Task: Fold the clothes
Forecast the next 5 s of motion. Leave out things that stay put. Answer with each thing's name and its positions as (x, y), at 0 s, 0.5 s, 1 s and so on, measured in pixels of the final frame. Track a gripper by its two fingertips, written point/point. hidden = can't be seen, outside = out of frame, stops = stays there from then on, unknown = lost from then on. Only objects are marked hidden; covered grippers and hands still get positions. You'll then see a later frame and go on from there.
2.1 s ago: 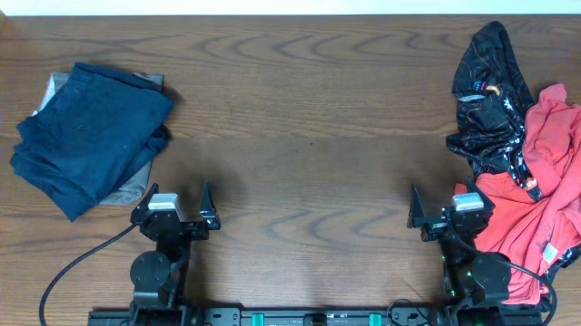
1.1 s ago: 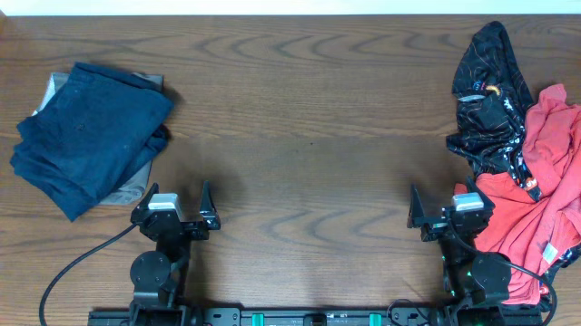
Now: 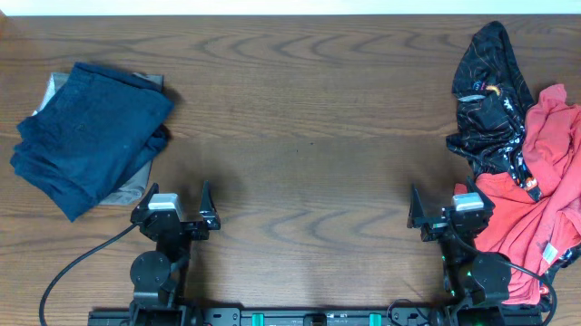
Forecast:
red T-shirt: (536, 201) (536, 201) (536, 201) (536, 201) (535, 201) (533, 200) (527, 168) (487, 138) (435, 152) (423, 152) (418, 152)
black printed jersey: (501, 165) (501, 165) (501, 165) (501, 165) (501, 165) (501, 165) (500, 167) (496, 172) (489, 174) (482, 175) (479, 176)
robot's left gripper: (159, 186)/(207, 184) (159, 186)/(207, 184) (160, 186)/(207, 184) (181, 191)/(224, 192) (184, 190)/(227, 187) (187, 191)/(229, 188) (187, 190)/(229, 187) (187, 189)/(229, 187) (187, 189)/(229, 186) (194, 176)/(234, 169) (273, 182)/(308, 180)
robot's right gripper: (413, 185)/(464, 178) (413, 185)/(464, 178) (416, 184)/(463, 182) (431, 187)/(481, 193) (432, 203)/(473, 213) (460, 221)/(460, 221) (508, 146)/(508, 146) (389, 118)/(389, 118) (295, 139)/(296, 139) (361, 133)/(403, 122) (423, 153)/(468, 160)

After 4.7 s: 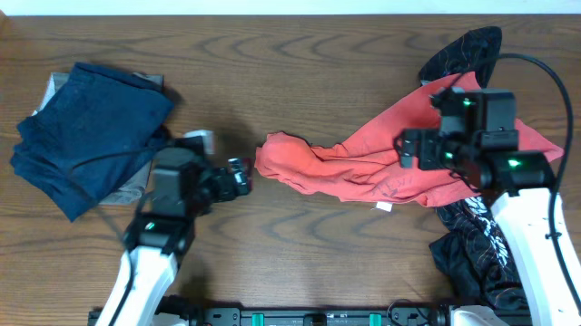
red T-shirt: (418, 152) (418, 152) (411, 145) (342, 138) (295, 136) (288, 134) (290, 132) (304, 143) (303, 145) (302, 147) (301, 149)
black printed jersey: (479, 176) (479, 176) (476, 176) (431, 182) (400, 184) (397, 182) (413, 178) (445, 179) stops
robot's left gripper: (219, 166)/(256, 161) (301, 183)/(334, 182) (317, 147)/(317, 147) (207, 88)/(208, 88) (167, 100)/(168, 100) (165, 96)/(166, 95) (153, 97)/(154, 97) (151, 99)/(152, 99) (155, 110)/(156, 109) stops
robot's right gripper: (398, 143)/(443, 143) (426, 155)/(471, 163) (426, 155)/(471, 164) (427, 155)/(473, 164) (412, 177)/(430, 178) (331, 199)/(340, 191) (412, 170)/(428, 169) (510, 203)/(526, 216) (444, 133)/(469, 139) (439, 168)/(470, 179) (462, 166)/(477, 175)

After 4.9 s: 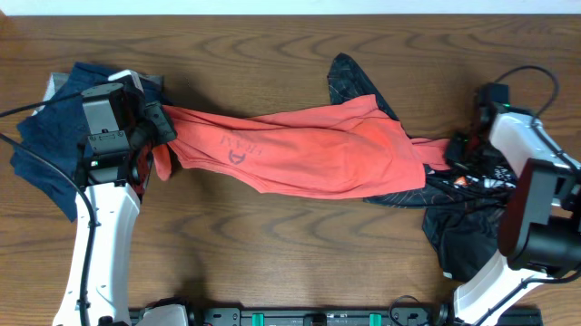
red T-shirt: (301, 149) (298, 150) (295, 150) (295, 150) (296, 150) (296, 150) (296, 150) (296, 150) (296, 150) (297, 149) (317, 131)
black printed jersey: (441, 179) (449, 180) (457, 181) (480, 184) (508, 180) (522, 178) (528, 179) (533, 182) (535, 187) (537, 192) (536, 192)
robot's left gripper: (155, 112)/(156, 112) (144, 113)/(145, 113) (125, 115)/(126, 114) (150, 129)/(151, 129) (152, 130)/(153, 129) (155, 129)/(156, 129) (156, 130)/(157, 129) (158, 130)/(159, 129) (158, 128)/(159, 127) (159, 127)/(160, 127) (181, 56)/(182, 55)
robot's right gripper: (456, 166)/(469, 173) (475, 168)/(497, 183) (475, 165)/(498, 179) (514, 172)/(514, 172) outside (466, 150)/(478, 155) (477, 170)/(483, 172) (529, 157)/(537, 167) (398, 131)/(414, 132) (356, 153)/(356, 153) (410, 99)/(410, 99)

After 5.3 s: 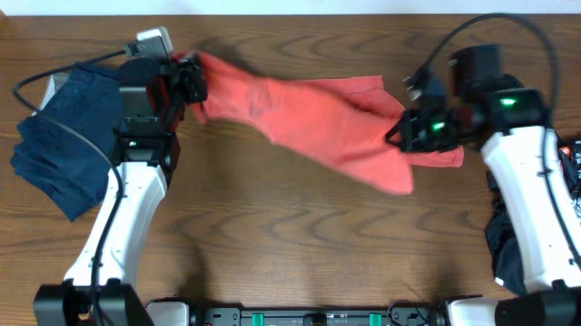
red T-shirt: (327, 121) (300, 121) (293, 123) (302, 131) (304, 132) (302, 133) (292, 142) (292, 158) stops
robot's left gripper: (174, 63)/(198, 58) (219, 164)/(254, 151) (254, 185)/(291, 178) (259, 189)/(297, 181) (316, 194)/(356, 191) (344, 205)/(346, 205) (219, 199)/(220, 199) (150, 197)/(151, 196) (153, 201)/(154, 200) stops
robot's right gripper: (384, 141)/(384, 141) (337, 158)/(337, 158) (305, 139)/(308, 139) (402, 169)/(425, 173) (431, 161)/(454, 166) (432, 156)/(454, 162) (425, 152)/(447, 157) (414, 182)/(435, 188) (386, 230)/(406, 238) (381, 237)/(401, 242) (391, 239)/(391, 239)

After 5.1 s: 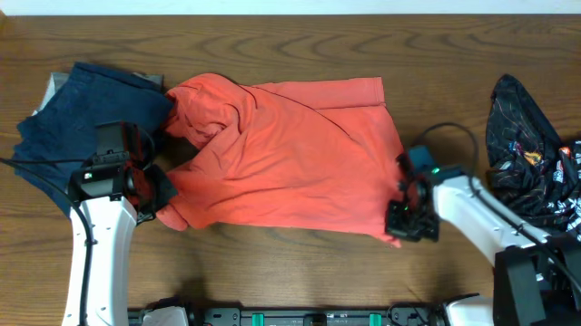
red T-shirt: (289, 158) (293, 125) (320, 118) (351, 129) (354, 69) (346, 29) (354, 122) (348, 143) stops
robot's left gripper: (156, 199)/(157, 198) (134, 119)/(135, 118) (100, 80)/(102, 80) (152, 46)/(153, 46) outside (177, 51)/(178, 50) (230, 195)/(231, 195) (227, 243)/(253, 241) (214, 195)/(239, 188) (225, 243)/(249, 233) (247, 247)/(248, 247)
robot's right gripper: (397, 235)/(397, 235) (473, 115)/(473, 115) (579, 80)/(579, 80) (548, 63)/(548, 63) outside outside (512, 185)/(512, 185) (522, 203)/(522, 203) (522, 202)/(522, 202) stops

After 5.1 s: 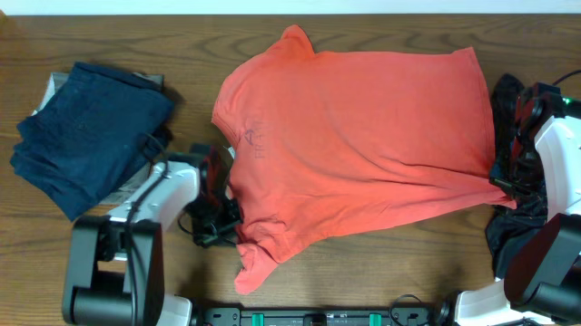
red T-shirt: (347, 145) (342, 145) (338, 138) (338, 133) (338, 130) (338, 131) (338, 135) (337, 156) (332, 169) stops
robot's left gripper: (240, 245)/(241, 245) (195, 220)/(196, 219) (182, 178)/(183, 177) (195, 129)/(195, 128) (193, 151)/(211, 137) (190, 185)/(211, 170) (202, 183)/(203, 183) (200, 217)/(200, 217) (165, 194)/(195, 176) (180, 120)/(219, 109) (223, 104)/(253, 100)
robot's right gripper: (517, 198)/(517, 198) (517, 202)/(517, 202) (515, 176)/(515, 176) (493, 130)/(494, 130) (468, 123)/(481, 129) (456, 164)/(467, 168) (463, 178)/(466, 179) (469, 214)/(471, 215) (464, 189)/(476, 195) (460, 148)/(476, 155) (457, 153)/(474, 160)

